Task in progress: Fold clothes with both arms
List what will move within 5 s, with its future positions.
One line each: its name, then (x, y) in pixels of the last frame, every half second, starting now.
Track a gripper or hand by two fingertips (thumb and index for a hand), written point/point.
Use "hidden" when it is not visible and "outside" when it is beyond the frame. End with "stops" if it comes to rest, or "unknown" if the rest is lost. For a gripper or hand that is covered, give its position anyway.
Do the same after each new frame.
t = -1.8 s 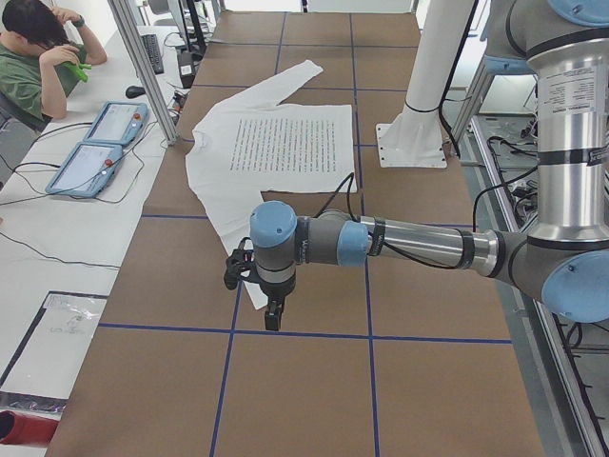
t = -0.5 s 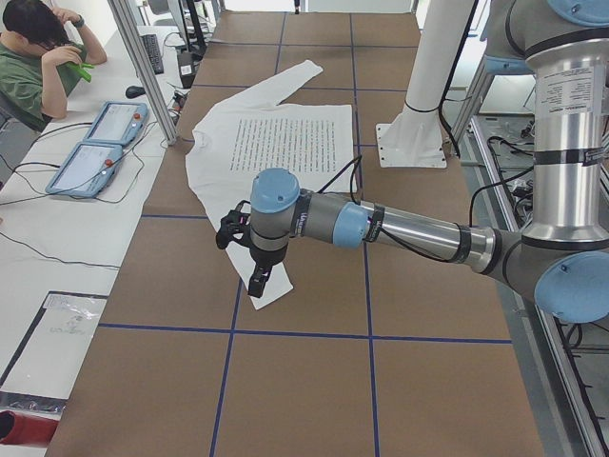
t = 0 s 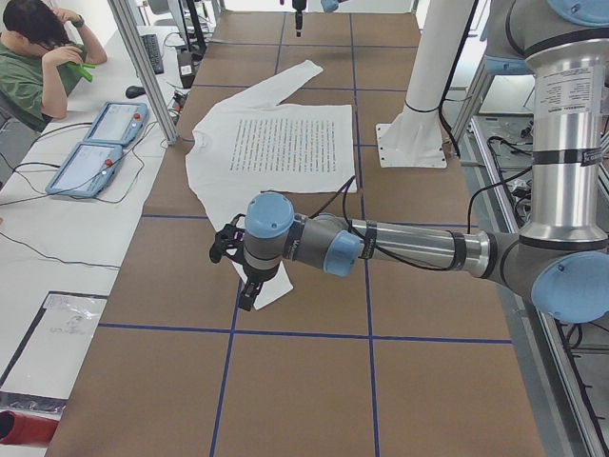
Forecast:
green plastic tool: (80, 70) (80, 69) (80, 69) (80, 68) (79, 66) (78, 64) (69, 57) (66, 52) (64, 48) (63, 43) (64, 37)
hand on the left: (76, 52)/(82, 61) (76, 52)/(82, 61) (76, 52)/(82, 60) (76, 52)/(81, 59) (75, 51)/(80, 57) (73, 50)/(78, 56) (60, 40)/(67, 46) (68, 43)/(75, 49) (69, 43)/(76, 47) (64, 40)/(70, 40) (59, 37)/(65, 34)
hand on the right: (57, 19)/(50, 11) (57, 19)/(50, 11) (57, 19)/(50, 11) (57, 19)/(50, 12) (56, 20)/(49, 12) (55, 20)/(49, 12) (50, 13)/(44, 6) (54, 8)/(50, 2) (51, 11)/(47, 5) (44, 19)/(38, 14) (38, 25)/(31, 22)
robot's left gripper: (249, 304)/(264, 274) (248, 304)/(264, 274) (249, 299)/(265, 269) (249, 297)/(265, 267) (249, 296)/(265, 265) (248, 294)/(265, 264) (249, 292)/(266, 262) (249, 288)/(265, 258) (248, 288)/(264, 258) (247, 290)/(263, 259) (248, 293)/(263, 262)
robot's right gripper: (300, 38)/(299, 31) (309, 56)/(308, 48) (310, 64)/(309, 55) (312, 67)/(310, 58) (312, 67)/(311, 62) (309, 63)/(309, 63) (299, 57)/(299, 56) (264, 58)/(264, 58) (243, 61)/(243, 61) (247, 93)/(247, 93) (249, 132)/(250, 131)

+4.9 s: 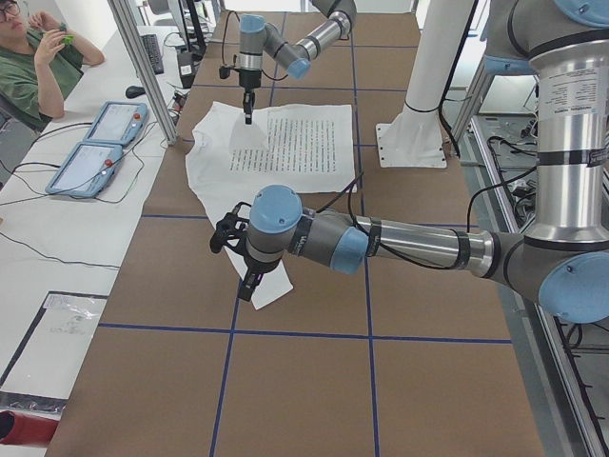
green plastic tool: (63, 39) (68, 26) (74, 13) (72, 6) (63, 4) (55, 4) (56, 21) (58, 21) (62, 17) (69, 44) (71, 39)
robot's left gripper: (248, 293)/(263, 261) (248, 294)/(263, 262) (248, 295)/(263, 263) (247, 296)/(259, 263) (258, 293)/(259, 261) (272, 288)/(270, 260) (263, 304)/(264, 277) (267, 306)/(268, 281) (269, 311)/(270, 285) (270, 313)/(271, 287) (271, 311)/(272, 291)
robot's right gripper: (249, 127)/(249, 127) (258, 158)/(258, 158) (252, 166)/(253, 160) (247, 156)/(249, 146) (254, 111)/(257, 98) (271, 68)/(270, 56) (277, 57)/(274, 45) (278, 58)/(276, 46) stops

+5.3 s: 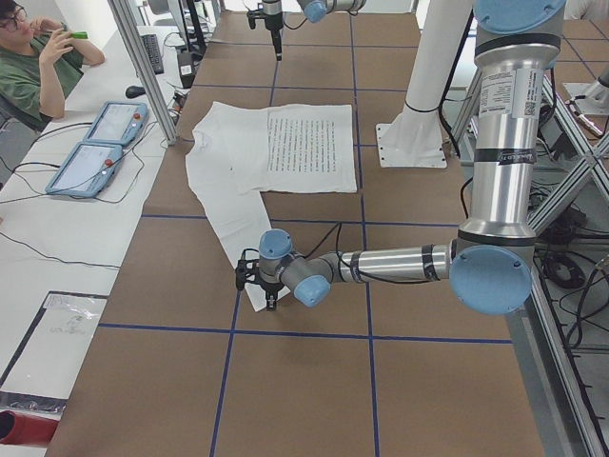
white long-sleeved shirt: (263, 169) (263, 168) (263, 166) (264, 160) (265, 153) (267, 143) (268, 145) stops
green plastic tool: (72, 35) (75, 35) (78, 34) (79, 35) (81, 36) (84, 37) (83, 37) (83, 39) stops
hand on the left: (63, 36)/(70, 33) (66, 37)/(73, 34) (69, 37)/(76, 34) (69, 38)/(77, 35) (70, 38)/(79, 36) (73, 40)/(82, 39) stops
robot's left gripper: (270, 308)/(271, 292) (268, 288)/(268, 288) (264, 249)/(264, 248) (245, 175)/(245, 174) (231, 95)/(231, 95) (244, 62)/(244, 61) (250, 82)/(250, 81) (265, 89)/(265, 88) (272, 95)/(271, 88) (271, 105)/(270, 85) (278, 128)/(278, 108)
robot's right gripper: (280, 60)/(278, 49) (280, 60)/(277, 49) (281, 59)/(278, 48) (291, 57)/(289, 46) (298, 59)/(296, 49) (299, 60)/(296, 49) (297, 62)/(296, 51) (297, 62)/(296, 52) (297, 62)/(296, 52) (297, 63)/(296, 53) (306, 88)/(307, 77)

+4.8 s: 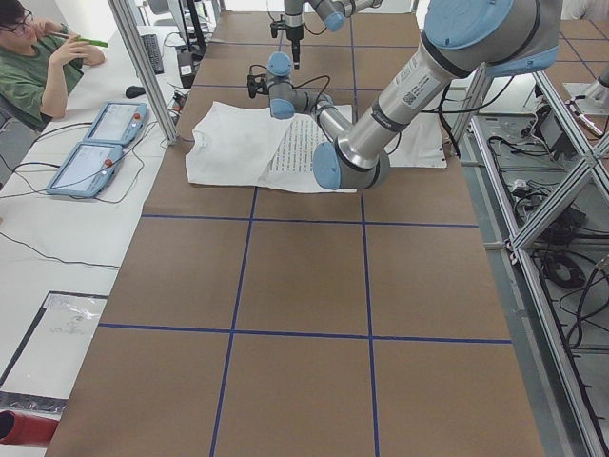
green plastic tool: (88, 41) (81, 44) (74, 47) (69, 50) (69, 51) (68, 53) (68, 54) (68, 54) (64, 54) stops
hand on the left: (76, 42)/(87, 42) (70, 41)/(79, 38) (63, 39)/(71, 35) (58, 38)/(65, 33) (60, 39)/(66, 34) (61, 40)/(68, 36) (62, 41)/(69, 37) (61, 41)/(68, 37) (59, 42)/(65, 38) (57, 41)/(63, 39) (62, 44)/(69, 43)
hand on the right: (45, 31)/(37, 31) (44, 34)/(36, 32) (43, 36)/(34, 33) (42, 37)/(34, 33) (44, 36)/(36, 32) (46, 34)/(39, 30) (48, 33)/(41, 30) (47, 33)/(41, 30) (46, 33)/(39, 31) (45, 27)/(38, 24) (47, 23)/(41, 20)
robot's left gripper: (274, 120)/(273, 99) (290, 140)/(290, 119) (305, 154)/(305, 132) (306, 155)/(307, 133) (306, 156)/(307, 134) (306, 157)/(307, 135) (306, 158)/(307, 136) (306, 158)/(307, 136) (306, 158)/(306, 136) (330, 165)/(327, 145) (351, 179)/(346, 161)
robot's right gripper: (299, 75)/(299, 65) (324, 102)/(325, 92) (346, 110)/(346, 100) (349, 110)/(349, 99) (350, 111)/(350, 102) (349, 111)/(349, 103) (347, 111)/(348, 103) (348, 110)/(348, 106) (348, 108)/(348, 107) (348, 104)/(348, 103) (347, 101)/(347, 100)

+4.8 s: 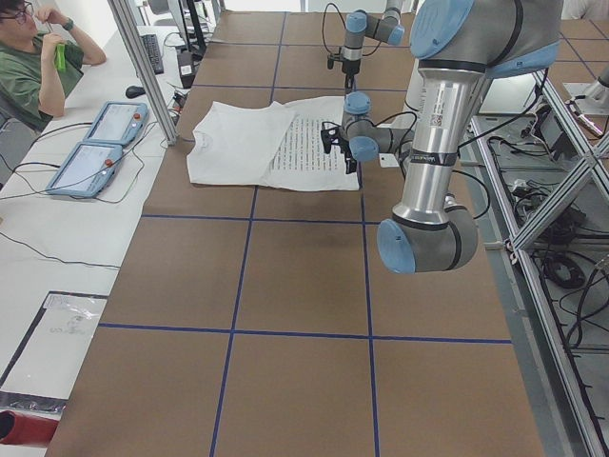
white long-sleeved shirt: (273, 146) (273, 146) (273, 146) (273, 146) (273, 145) (274, 145) (285, 144) (297, 143) (301, 143) (292, 145) (285, 145)
green plastic tool: (60, 55) (70, 62) (81, 68) (91, 76) (99, 84) (108, 92) stops
hand on the left: (56, 41)/(63, 39) (71, 48)/(77, 48) (85, 54)/(91, 56) (98, 61)/(104, 65) (106, 70)/(113, 71) (114, 78)/(121, 77) (115, 79)/(122, 79) (116, 80)/(123, 81) (116, 81)/(124, 84) stops
hand on the right: (45, 20)/(37, 15) (49, 27)/(48, 27) (54, 35)/(58, 38) (62, 41)/(71, 47) (83, 47)/(92, 49) (103, 51)/(113, 51) (118, 52)/(129, 52) (134, 52)/(145, 52) (145, 51)/(155, 50) (146, 46)/(156, 45) (137, 50)/(145, 49)
robot's left gripper: (347, 173)/(342, 154) (351, 187)/(346, 170) (352, 193)/(346, 176) (354, 193)/(350, 178) (355, 191)/(351, 180) (353, 184)/(352, 181) (356, 170)/(355, 169) (372, 149)/(371, 148) (390, 138)/(390, 137) (356, 141)/(356, 141) (306, 147)/(306, 146)
robot's right gripper: (347, 101)/(347, 101) (345, 100)/(345, 100) (344, 101)/(344, 100) (343, 100)/(343, 100) (342, 99)/(342, 99) (340, 98)/(340, 98) (339, 93)/(340, 92) (357, 79)/(357, 79) (369, 69)/(369, 69) (334, 69)/(334, 68) (300, 64)/(300, 64)

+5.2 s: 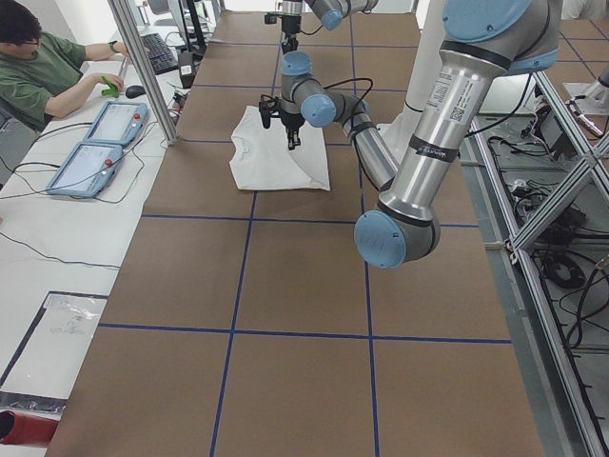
hand on the left: (115, 81)/(122, 87) (60, 44)/(68, 46) (50, 40)/(57, 40) (45, 40)/(50, 37) (41, 40)/(44, 35) stops
hand on the right: (131, 53)/(138, 53) (125, 65)/(134, 69) stops
robot's left gripper: (291, 149)/(291, 148) (267, 162)/(267, 161) (251, 176)/(251, 175) (243, 179)/(243, 179) (242, 176)/(242, 174) (238, 181)/(235, 167) (241, 173)/(238, 155) (244, 167)/(240, 148) stops
robot's right gripper: (289, 68)/(290, 68) (270, 75)/(270, 75) (253, 87)/(253, 87) (249, 91)/(249, 91) (251, 96)/(251, 95) (252, 97)/(259, 92) (285, 94)/(291, 89) (312, 100)/(316, 93) (303, 112)/(306, 104) (299, 111)/(303, 104) (303, 106)/(304, 104)

